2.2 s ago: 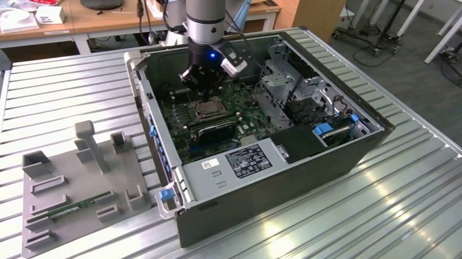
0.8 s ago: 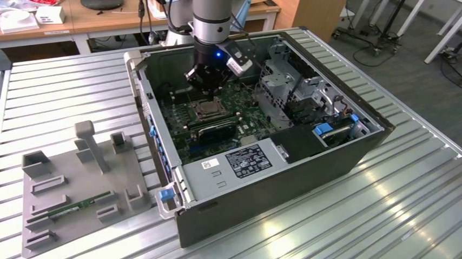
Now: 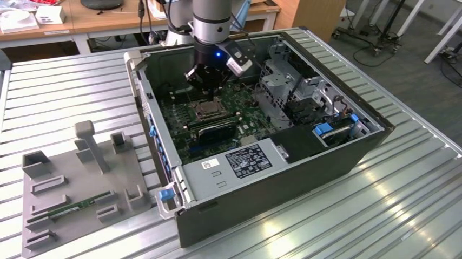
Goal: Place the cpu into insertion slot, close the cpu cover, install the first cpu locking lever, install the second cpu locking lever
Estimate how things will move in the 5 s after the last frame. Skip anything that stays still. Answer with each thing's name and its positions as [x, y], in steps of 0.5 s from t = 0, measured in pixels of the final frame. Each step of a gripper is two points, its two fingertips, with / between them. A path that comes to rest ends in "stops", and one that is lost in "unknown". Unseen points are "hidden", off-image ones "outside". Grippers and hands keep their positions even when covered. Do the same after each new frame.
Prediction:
black robot gripper: [210, 99]/[213, 98] [209, 99]/[212, 98] [209, 99]/[212, 98] [209, 99]/[212, 98] [207, 99]/[210, 98] [206, 99]/[209, 98] [203, 100]/[206, 99] [199, 101]/[202, 100] [196, 102]/[199, 102] [193, 103]/[196, 102] [192, 102]/[195, 101]

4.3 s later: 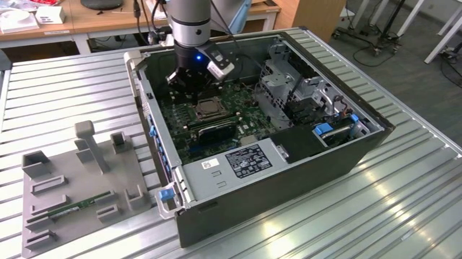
black robot gripper: [193, 103]/[196, 102] [192, 102]/[195, 101] [191, 102]/[194, 101] [190, 101]/[192, 100] [188, 100]/[191, 100] [187, 100]/[190, 99] [186, 100]/[189, 99] [185, 99]/[187, 99] [184, 99]/[187, 98] stops

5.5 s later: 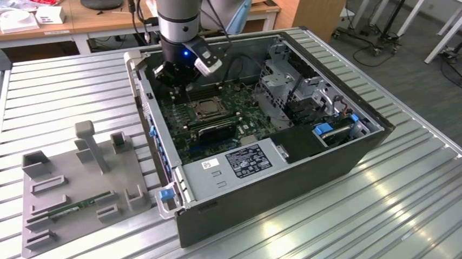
metal cpu locking lever: [188, 96] [189, 95] [192, 95] [196, 95] [201, 94] stops
black robot gripper: [182, 95]/[185, 94] [184, 95]/[187, 94] [186, 94]/[189, 93] [190, 92]/[193, 91] [193, 91]/[196, 90] [194, 90]/[197, 89] [196, 90]/[199, 89] [198, 89]/[201, 88] stops

